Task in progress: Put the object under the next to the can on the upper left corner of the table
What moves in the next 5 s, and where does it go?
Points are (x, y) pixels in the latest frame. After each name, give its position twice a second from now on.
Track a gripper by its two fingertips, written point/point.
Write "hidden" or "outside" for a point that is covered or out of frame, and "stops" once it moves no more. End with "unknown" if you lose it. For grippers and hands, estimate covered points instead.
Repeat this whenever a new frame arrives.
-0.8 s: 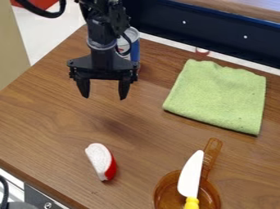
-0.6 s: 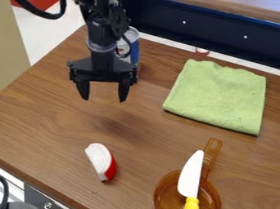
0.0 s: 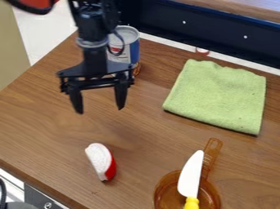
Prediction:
red and white toy sushi: (101, 161) (101, 161) (101, 161) (101, 161) (103, 159) (106, 145) (100, 89) (98, 81) (95, 85) (92, 90) (90, 90)
black robot gripper: (80, 113)/(120, 110) (72, 144)/(113, 135) (77, 157)/(116, 141) (81, 167)/(116, 148) (89, 172)/(119, 156) (99, 162)/(122, 148) (98, 103)/(111, 86) (96, 94)/(108, 79) (94, 97)/(108, 84) (89, 102)/(106, 88) (84, 98)/(105, 81)

